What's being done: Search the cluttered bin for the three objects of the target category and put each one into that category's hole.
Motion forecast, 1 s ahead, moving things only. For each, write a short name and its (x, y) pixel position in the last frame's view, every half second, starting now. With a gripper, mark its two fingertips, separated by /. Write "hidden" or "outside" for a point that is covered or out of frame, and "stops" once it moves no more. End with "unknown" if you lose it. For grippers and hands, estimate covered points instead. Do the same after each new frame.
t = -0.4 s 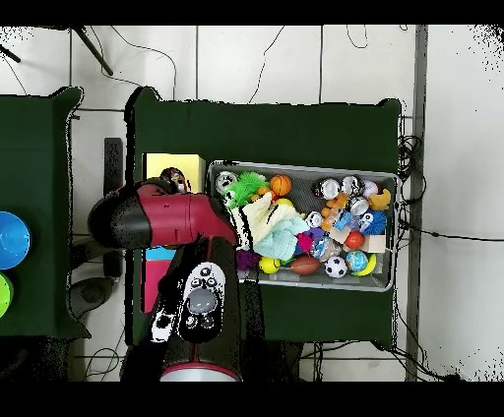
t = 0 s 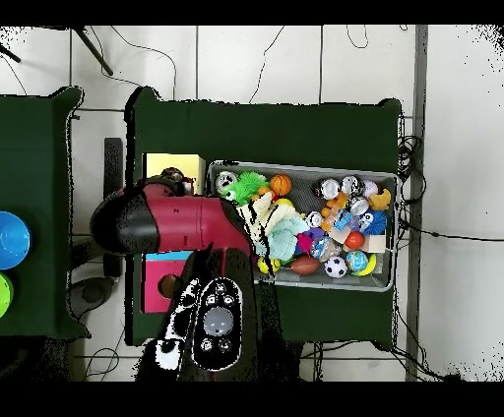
gripper: (185, 174)/(185, 174) (229, 157)/(229, 157) (261, 151)/(261, 151)

